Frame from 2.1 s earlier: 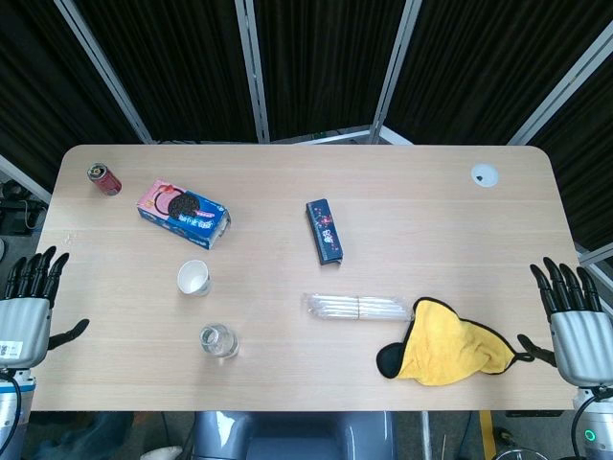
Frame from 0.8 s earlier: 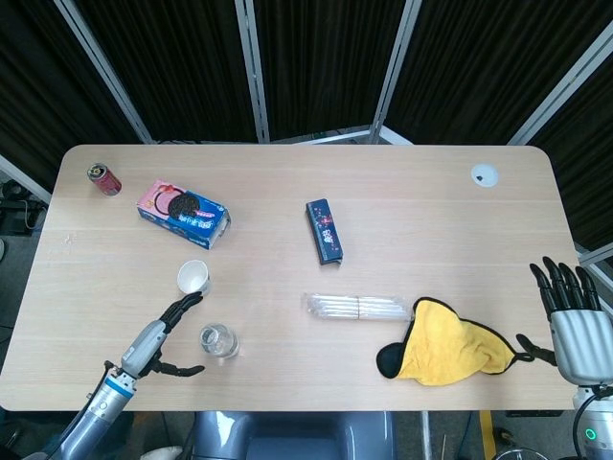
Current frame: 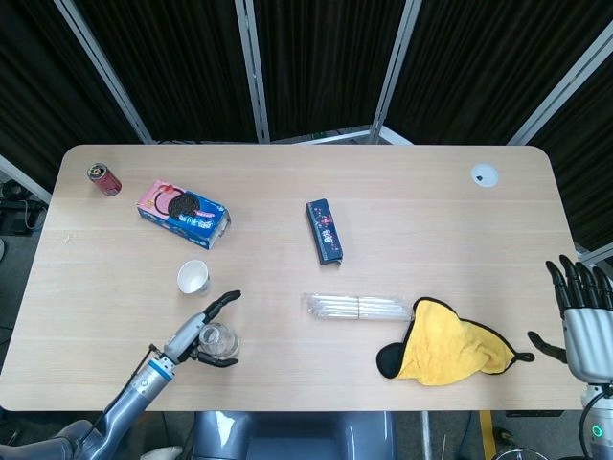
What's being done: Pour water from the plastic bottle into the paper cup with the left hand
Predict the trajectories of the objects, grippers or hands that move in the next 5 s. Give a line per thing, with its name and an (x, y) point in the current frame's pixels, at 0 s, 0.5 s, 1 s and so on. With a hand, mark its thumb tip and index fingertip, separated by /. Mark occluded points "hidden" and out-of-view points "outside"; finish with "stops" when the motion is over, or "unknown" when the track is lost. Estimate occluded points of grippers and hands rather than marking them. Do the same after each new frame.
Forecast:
clear plastic bottle: (219, 340) (225, 336) (207, 321) (148, 277) (116, 257) (132, 258) (139, 256) (141, 256) (139, 254) (136, 253) (134, 251)
left robot hand: (237, 361)/(239, 293) (244, 349)/(248, 335) (230, 332)/(233, 321) (174, 287)/(175, 273) (135, 267)/(135, 253) (141, 272)/(143, 258) (141, 274)/(145, 261) (139, 273)/(146, 260) (136, 273)/(145, 260) (132, 271)/(142, 259) (131, 269)/(142, 257)
right robot hand: (529, 333)/(547, 262) (528, 331)/(544, 261) (526, 332)/(542, 262) (522, 334)/(536, 265) (518, 334)/(529, 265) (520, 333)/(532, 264) (523, 331)/(536, 262) (526, 330)/(541, 260) stops

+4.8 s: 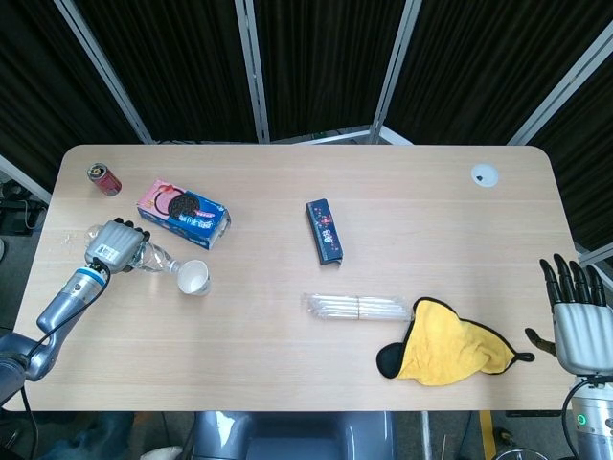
clear plastic bottle: (133, 251) (134, 250) (133, 249) (136, 250) (138, 249) (152, 257) (204, 287) (234, 303) (241, 310) (237, 315) (236, 316)
left robot hand: (130, 269)/(141, 258) (131, 269)/(143, 257) (131, 268)/(143, 256) (134, 268)/(145, 256) (139, 267)/(146, 252) (171, 269)/(173, 256) (227, 301)/(229, 289) (254, 318)/(256, 307) (259, 324)/(262, 310) (253, 332)/(262, 291) (236, 333)/(244, 274)

